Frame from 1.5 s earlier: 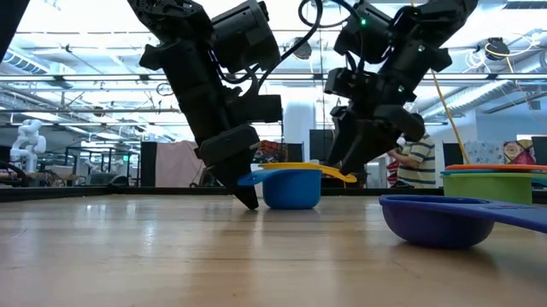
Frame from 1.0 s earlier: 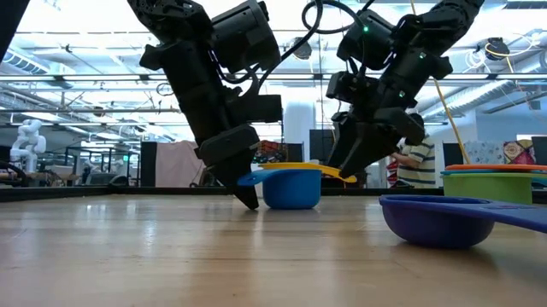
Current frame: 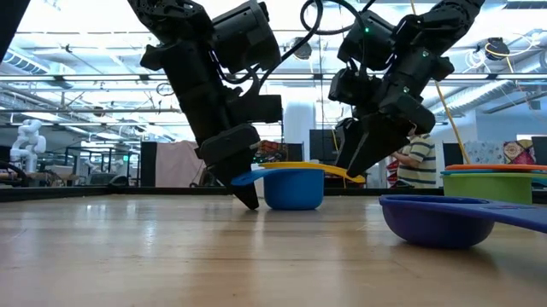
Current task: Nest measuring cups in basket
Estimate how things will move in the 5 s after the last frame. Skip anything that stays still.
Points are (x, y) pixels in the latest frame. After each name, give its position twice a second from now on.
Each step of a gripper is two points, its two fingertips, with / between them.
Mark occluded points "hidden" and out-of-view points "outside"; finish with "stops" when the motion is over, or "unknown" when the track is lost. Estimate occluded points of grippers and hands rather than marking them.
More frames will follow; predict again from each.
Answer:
blue measuring cup: (290, 188) (319, 189) (348, 189) (371, 190) (371, 190) (371, 190) (371, 190) (371, 190) (368, 190) (353, 189) (337, 189)
yellow measuring cup: (299, 177) (321, 175) (343, 173) (361, 172) (361, 172) (361, 172) (361, 172) (361, 172) (358, 173) (346, 174) (331, 174)
robot's left gripper: (249, 209)/(252, 214) (249, 209)/(252, 214) (249, 209)/(252, 214) (247, 210)/(250, 214) (239, 108)/(239, 102) (228, 68)/(223, 53) (234, 113)/(224, 99) (229, 153)/(218, 147) (233, 179)/(224, 177) (253, 183)/(252, 184) (256, 176)/(253, 181)
robot's right gripper: (345, 176)/(333, 176) (344, 177)/(336, 176) (341, 177)/(337, 177) (342, 178)/(339, 177) (349, 170)/(343, 168) (398, 65)/(380, 73) (450, 88)/(422, 105) (498, 148)/(462, 156) (478, 167)/(446, 175) (432, 175)/(409, 178) (404, 167)/(382, 166)

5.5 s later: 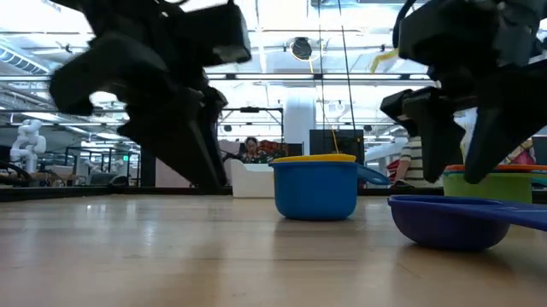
blue measuring cup: (320, 188) (320, 188) (320, 188) (320, 188) (320, 188) (320, 183) (324, 179) (333, 188) stops
yellow measuring cup: (315, 174) (315, 174) (315, 174) (315, 174) (315, 174) (321, 169) (322, 165) (332, 174) stops
robot's left gripper: (225, 186)/(216, 192) (261, 169)/(257, 178) (229, 187)/(220, 196) (257, 181)/(250, 188) (259, 187)/(250, 192) (312, 149)/(305, 157) (284, 170)/(276, 179) (277, 120)/(273, 127) (249, 56)/(245, 53) (179, 58)/(168, 48) (2, 58)/outside
robot's right gripper: (462, 181)/(427, 181) (384, 171)/(363, 167) (402, 125)/(379, 125) (419, 162)/(395, 162) (423, 183)/(398, 183) (389, 193)/(369, 191) (382, 197)/(363, 195) (384, 198)/(365, 196) (398, 129)/(381, 130) (440, 98)/(418, 104) (445, 107)/(424, 111)

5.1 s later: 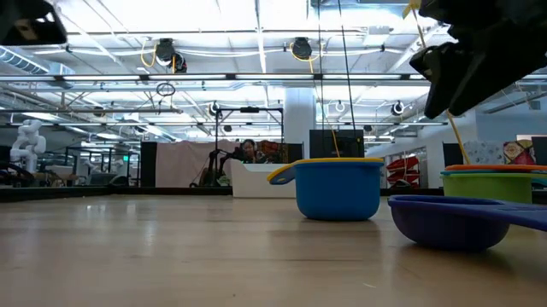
red measuring cup: hidden hidden hidden hidden hidden hidden (111, 184) (213, 184) (219, 184) stops
robot's left gripper: outside outside outside outside outside (49, 199)/(2, 211) (185, 182)/(174, 190) (253, 165)/(253, 169) (274, 151)/(275, 152) (298, 82)/(272, 88) (308, 60)/(285, 62)
robot's right gripper: (448, 112)/(427, 115) (444, 121)/(427, 123) (445, 121)/(427, 123) (444, 121)/(426, 123) (444, 122)/(427, 124) (443, 124)/(426, 126) (438, 121)/(422, 123) (438, 121)/(422, 123) (423, 120)/(410, 122) (415, 119)/(403, 121) (405, 109)/(395, 113)

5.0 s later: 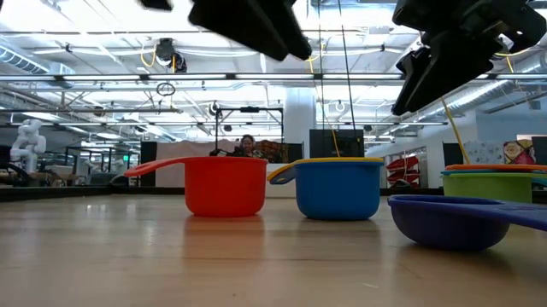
blue measuring cup: (334, 189) (334, 189) (334, 189) (335, 189) (341, 187) (354, 155) (331, 102) (279, 91) (260, 91) (231, 101) (227, 138)
yellow measuring cup: (333, 176) (333, 176) (333, 176) (334, 175) (339, 173) (352, 143) (329, 93) (277, 83) (258, 81) (229, 90) (225, 127)
green measuring cup: (491, 190) (491, 190) (491, 190) (495, 186) (502, 187) (507, 191) stops
teal measuring cup: (492, 182) (492, 182) (492, 182) (496, 175) (503, 176) (506, 181) stops
orange measuring cup: (494, 174) (494, 174) (494, 174) (499, 167) (505, 167) (507, 172) stops
robot's left gripper: (308, 60)/(285, 62) (312, 104)/(287, 103) (336, 135)/(315, 135) (340, 167)/(323, 174) (336, 170)/(333, 171) (333, 164)/(332, 165) (347, 72)/(347, 72) (282, 83)/(283, 83) (279, 80)/(280, 80) (255, 71)/(257, 71) (257, 136)/(260, 136)
robot's right gripper: (405, 109)/(395, 113) (419, 121)/(408, 123) (441, 138)/(428, 137) (465, 167)/(452, 165) (476, 174)/(461, 173) (475, 174)/(461, 173) (475, 174)/(461, 173) (472, 172)/(458, 172) (474, 171)/(457, 170) (474, 171)/(454, 168) (463, 164)/(441, 161)

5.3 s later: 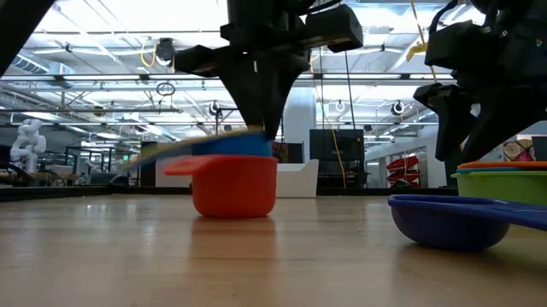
blue measuring cup: (224, 159) (223, 177) stops
yellow measuring cup: (222, 148) (221, 166) stops
robot's left gripper: (257, 139)/(268, 138) (256, 139)/(279, 137) (195, 74)/(189, 73) (115, 126)/(95, 143) (108, 143)/(100, 146) (128, 178)/(127, 180) (136, 178)/(136, 174) (124, 181)/(124, 178) (146, 166)/(145, 158) (156, 165)/(157, 156) (159, 162)/(163, 153)
robot's right gripper: (460, 162)/(438, 159) (454, 160)/(438, 160) (418, 143)/(416, 147) (438, 135)/(436, 144) (432, 130)/(431, 140) (431, 129)/(430, 139) (428, 125)/(427, 136) (429, 125)/(427, 136) (421, 118)/(414, 129) (369, 104)/(359, 110) (314, 153)/(304, 154)

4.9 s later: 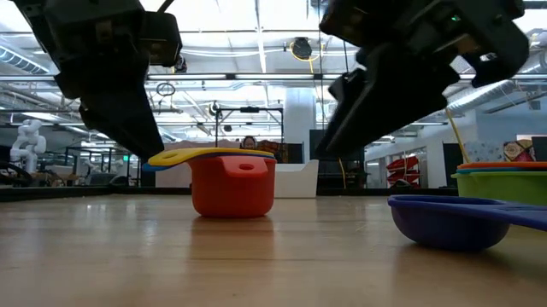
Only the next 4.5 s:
blue measuring cup: (226, 177) (227, 177) (228, 177) (230, 177) (234, 178) (239, 178) stops
yellow measuring cup: (223, 165) (225, 165) (226, 165) (228, 165) (233, 166) (239, 167) stops
robot's left gripper: (157, 163)/(160, 154) (161, 156)/(167, 145) (156, 200)/(162, 192) (161, 196)/(168, 187) (203, 177)/(214, 163) (192, 181)/(201, 168) (226, 122)/(234, 103) (276, 43)/(286, 18) (289, 36)/(300, 13) (295, 30)/(305, 8)
robot's right gripper: (330, 153)/(318, 155) (289, 148)/(289, 148) (290, 170)/(290, 170) (289, 178)/(289, 178) (265, 174)/(265, 174) (288, 198)/(288, 198) (367, 141)/(367, 141) (441, 137)/(441, 137) (490, 167)/(490, 167) outside

